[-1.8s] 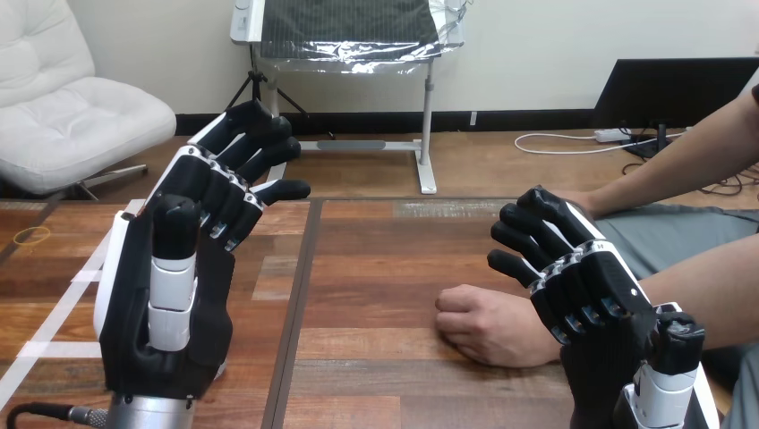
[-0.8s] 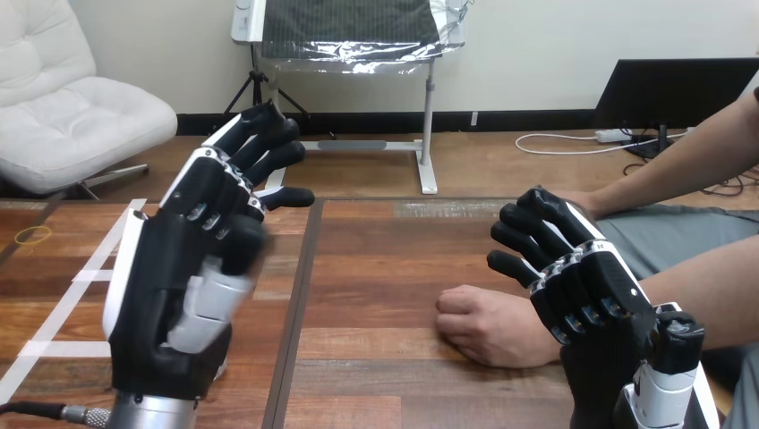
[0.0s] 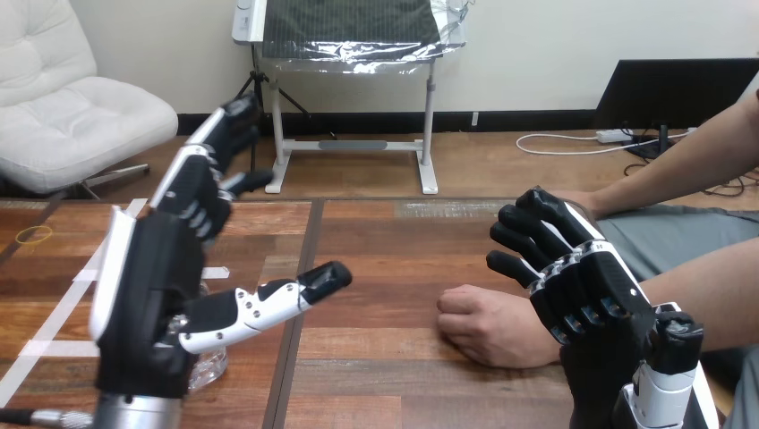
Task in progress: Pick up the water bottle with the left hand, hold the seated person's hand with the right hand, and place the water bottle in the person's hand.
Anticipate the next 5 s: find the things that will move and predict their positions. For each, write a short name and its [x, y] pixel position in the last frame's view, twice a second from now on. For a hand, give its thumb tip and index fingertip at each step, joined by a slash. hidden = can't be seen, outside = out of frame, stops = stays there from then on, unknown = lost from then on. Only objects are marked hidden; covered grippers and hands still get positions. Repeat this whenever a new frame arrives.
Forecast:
left robot hand: [345, 273]/[251, 101] [317, 263]/[215, 91] [263, 230]/[135, 58] [230, 224]/[106, 73] [204, 221]/[83, 89] [206, 232]/[90, 111] [209, 244]/[87, 124] [213, 263]/[90, 152] [217, 282]/[94, 180] [222, 293]/[108, 194] [227, 303]/[122, 207]

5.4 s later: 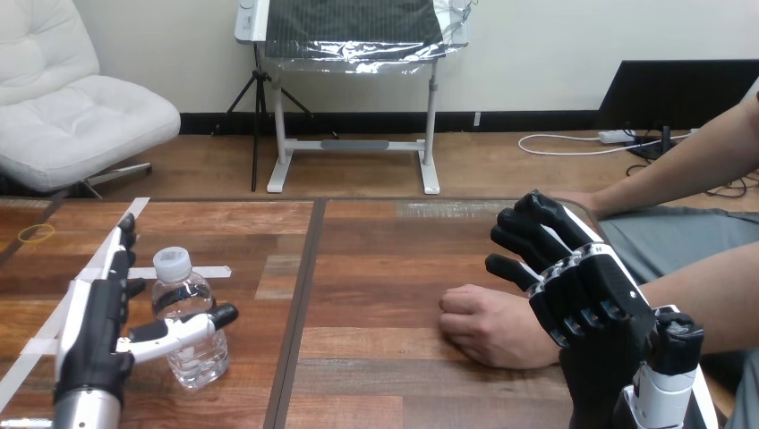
clear water bottle: [190, 321] [190, 321] [190, 320] [190, 319] [193, 317] [194, 313] [192, 310] [188, 308] [183, 306] [181, 298] [183, 280]
left robot hand: [234, 312]/[130, 217] [240, 311]/[141, 220] [246, 310]/[151, 224] [251, 314]/[159, 231] [255, 317]/[166, 235] [254, 318]/[172, 245] [249, 321]/[176, 262] [243, 314]/[185, 272] [237, 306]/[196, 281] [236, 295]/[205, 280] [242, 277]/[210, 264]

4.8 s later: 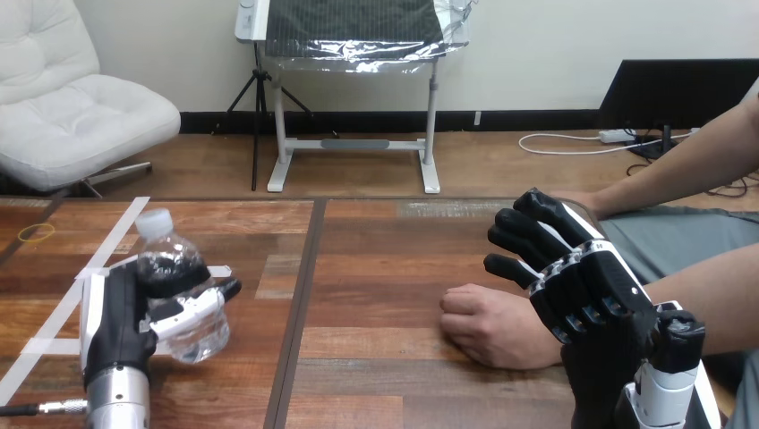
clear water bottle: [181, 288] [186, 268] [191, 253] [196, 242] [200, 231] stops
left robot hand: [238, 286]/[208, 271] [247, 264]/[213, 252] [259, 250]/[221, 239] [268, 240]/[229, 228] [277, 231]/[236, 218] [285, 222]/[243, 208] stops
right robot hand: [681, 321]/[521, 196] [656, 303]/[516, 192] [607, 268]/[505, 176] [583, 264]/[509, 171] [564, 269]/[517, 169] [546, 273]/[525, 167] [553, 296]/[531, 187] [567, 324]/[536, 212] [579, 348]/[543, 239] [588, 368]/[548, 261] [593, 383]/[548, 275]

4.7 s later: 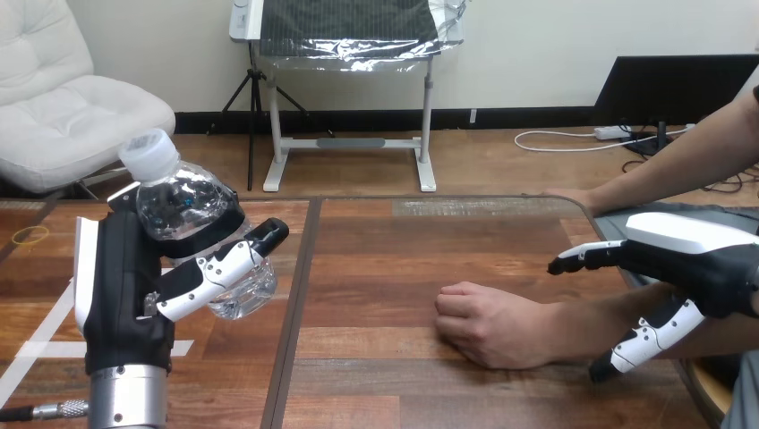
clear water bottle: [203, 225] [202, 226] [202, 226] [201, 226] [200, 226] [200, 226] [199, 226] [195, 226] [188, 226] [181, 227] [176, 228]
left robot hand: [283, 226]/[242, 212] [284, 226]/[241, 213] [284, 226]/[241, 213] [284, 226]/[241, 213] [283, 225]/[240, 213] [283, 225]/[239, 213] [283, 225]/[238, 213] [279, 225]/[234, 213] [273, 224]/[227, 213] [267, 223]/[221, 212] [261, 224]/[215, 213]
right robot hand: [592, 376]/[549, 269] [593, 388]/[548, 279] [595, 399]/[547, 288] [596, 409]/[546, 297] [596, 409]/[547, 300] [597, 405]/[551, 302] [594, 397]/[555, 301] [591, 390]/[560, 301] [589, 385]/[564, 302] stops

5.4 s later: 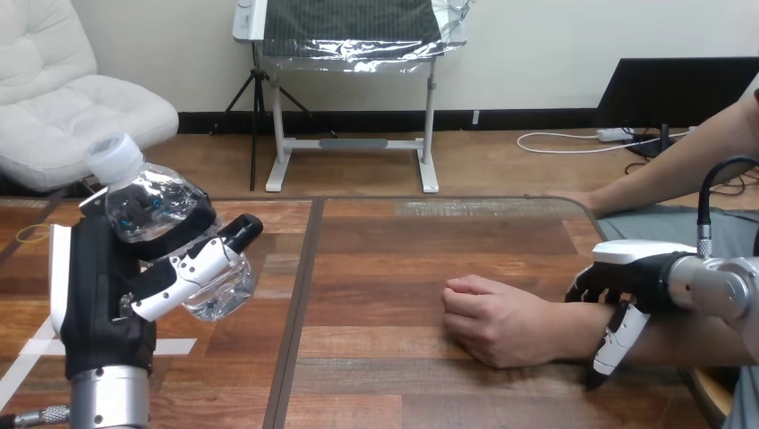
clear water bottle: [173, 228] [167, 228] [164, 226] [161, 224] [159, 224] [156, 223] stops
left robot hand: [259, 223]/[211, 211] [253, 220]/[205, 210] [249, 220]/[201, 209] [246, 219]/[198, 209] [245, 218]/[196, 208] [243, 217]/[194, 207] stops

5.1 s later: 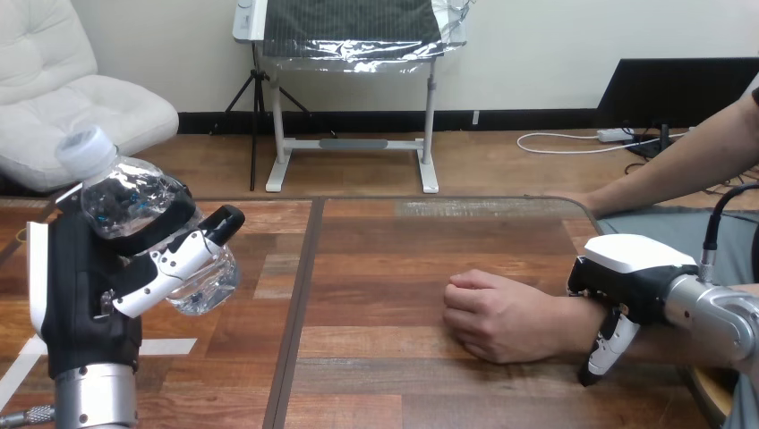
clear water bottle: [152, 220] [152, 220] [154, 220] [159, 218] [164, 213] [175, 208] [192, 201] [216, 186] [253, 179] [296, 177] [324, 180]
left robot hand: [241, 213]/[190, 205] [241, 213]/[190, 205] [242, 214]/[192, 206] [247, 212]/[198, 204] [253, 209]/[205, 199] [262, 206]/[214, 195] [276, 199]/[228, 187] [297, 187]/[251, 174] [329, 181]/[288, 169] [365, 181]/[326, 166] [387, 185]/[352, 168]
right robot hand: [584, 383]/[570, 303] [582, 382]/[573, 300] [579, 367]/[573, 284] [571, 350]/[568, 266] [563, 337]/[561, 251] [558, 332]/[555, 244] [557, 329]/[553, 242] [557, 327]/[552, 239] [554, 326]/[549, 237] [548, 324]/[543, 233] [540, 319]/[535, 228]
person's left hand: [451, 277]/[446, 295] [454, 273]/[447, 292] [454, 252]/[442, 275] [449, 227]/[428, 251] [441, 207]/[408, 233] [432, 198]/[390, 230] [429, 194]/[382, 231] [428, 190]/[379, 230] [425, 189]/[373, 237] [421, 186]/[365, 248] [414, 181]/[357, 261]

